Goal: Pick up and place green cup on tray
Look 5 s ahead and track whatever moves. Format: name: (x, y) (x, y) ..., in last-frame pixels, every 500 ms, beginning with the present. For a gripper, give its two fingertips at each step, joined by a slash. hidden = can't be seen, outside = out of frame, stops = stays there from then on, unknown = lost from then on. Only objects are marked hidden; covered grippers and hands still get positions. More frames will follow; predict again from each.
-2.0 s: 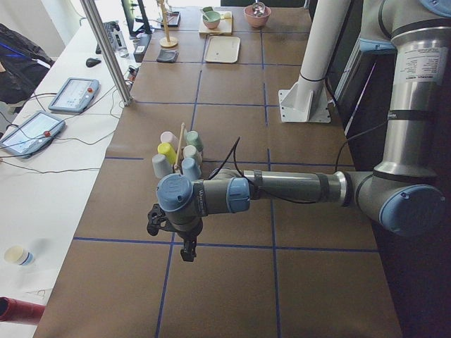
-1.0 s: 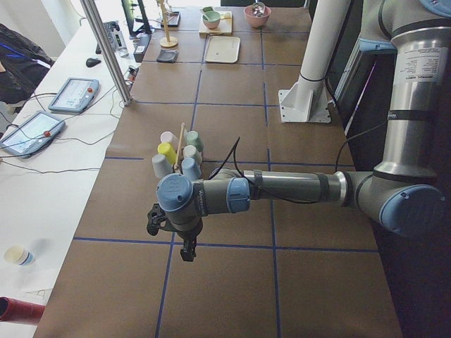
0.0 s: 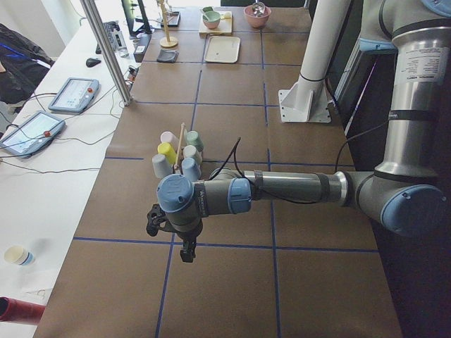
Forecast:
robot's left gripper: (193, 256)/(198, 228) (193, 255)/(198, 228) (193, 255)/(199, 228) (193, 254)/(198, 227) (192, 253)/(198, 226) (189, 253)/(195, 226) (188, 252)/(194, 225) (186, 250)/(192, 223) stops
robot's right gripper: (226, 1)/outside (227, 9)/(230, 3) (230, 24)/(232, 18) (231, 34)/(233, 28) (229, 39)/(231, 33) (230, 40)/(232, 34) (230, 41)/(232, 36) (231, 41)/(233, 36) (232, 41)/(233, 38) (232, 39)/(232, 39) (231, 34)/(231, 34)

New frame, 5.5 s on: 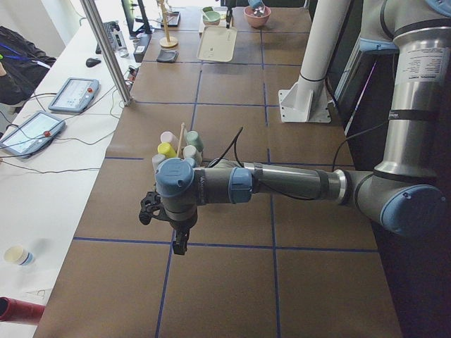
cream rectangular tray: (217, 44) (207, 52) (212, 76) (217, 86) (223, 93) (228, 99) (229, 99) (229, 101) stops
robot's left gripper: (184, 249)/(191, 222) (184, 249)/(190, 221) (184, 249)/(191, 221) (184, 248)/(191, 221) (184, 248)/(191, 221) (184, 248)/(191, 221) (184, 248)/(190, 221) (183, 248)/(190, 221) (180, 235)/(189, 209) (180, 194)/(193, 172) (186, 161)/(202, 145)
robot's right gripper: (226, 29)/(227, 29) (221, 38)/(221, 38) (227, 63)/(227, 63) (236, 77)/(236, 77) (242, 82)/(242, 82) (242, 82)/(242, 82) (240, 81)/(240, 81) (239, 82)/(240, 79) (235, 77)/(236, 73) (225, 61)/(228, 57) (218, 43)/(221, 38)

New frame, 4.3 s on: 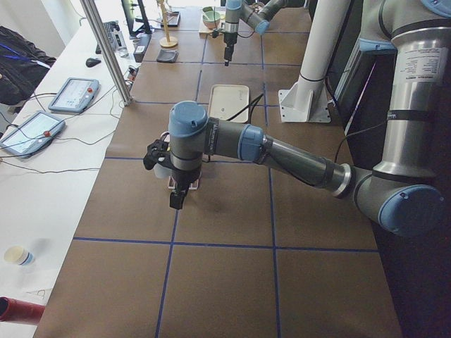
robot's left gripper: (179, 206)/(191, 183) (185, 170)/(200, 152) (189, 147)/(207, 135) (190, 126)/(210, 121) (192, 112)/(212, 116) (201, 109)/(220, 119) (199, 110)/(216, 123) (198, 114)/(213, 126) (202, 121)/(215, 131) (200, 127)/(212, 137) (197, 132)/(209, 142)
robot's right gripper: (228, 67)/(231, 62) (219, 48)/(223, 43) (216, 32)/(219, 26) (221, 20)/(222, 13) (224, 16)/(224, 8) stops

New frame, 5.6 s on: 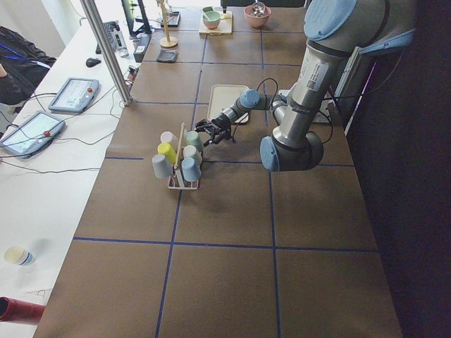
green cup: (195, 141) (195, 141) (194, 141) (193, 139) (191, 134) (192, 132) (192, 132) (193, 124) (193, 114) (195, 96) (204, 95)
robot's left gripper: (193, 136)/(204, 146) (189, 138)/(200, 147) (187, 141)/(198, 149) (186, 140)/(195, 148) (184, 134)/(193, 142) (185, 133)/(194, 141) (186, 133)/(195, 141) (187, 127)/(196, 135) (185, 109)/(194, 119) (186, 95)/(196, 107) (197, 96)/(207, 106)

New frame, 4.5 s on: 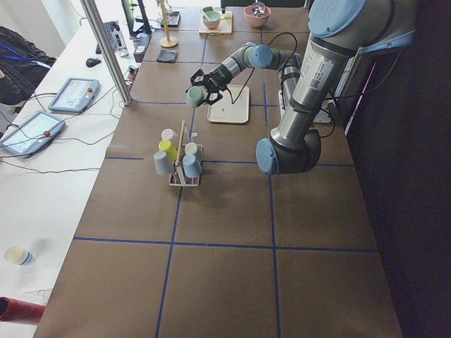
green cup: (195, 96) (204, 95) (212, 94) (218, 93) (220, 93) (221, 94) (223, 95) stops
robot's left gripper: (186, 95)/(196, 107) (197, 96)/(207, 106) (208, 94)/(217, 98) (212, 97)/(220, 96) (217, 101)/(224, 95) (220, 100)/(227, 93) (219, 101)/(226, 93) (218, 101)/(224, 94) (218, 98)/(225, 91) stops

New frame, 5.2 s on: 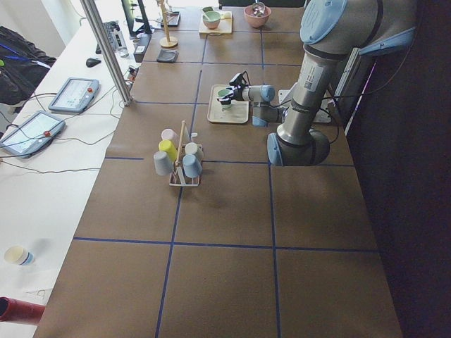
robot's left gripper: (219, 98)/(227, 88) (218, 89)/(228, 81) (210, 74)/(221, 67) (192, 76)/(204, 68) (167, 114)/(179, 99) (157, 176)/(169, 156) (187, 231)/(194, 206) (203, 250)/(208, 225) (203, 252)/(207, 226) (199, 249)/(204, 223) (198, 248)/(203, 223)
robot's right gripper: (221, 11)/(223, 4) (221, 11)/(223, 4) (221, 11)/(222, 4) (220, 10)/(222, 4) (220, 5)/outside (221, 1)/outside stops

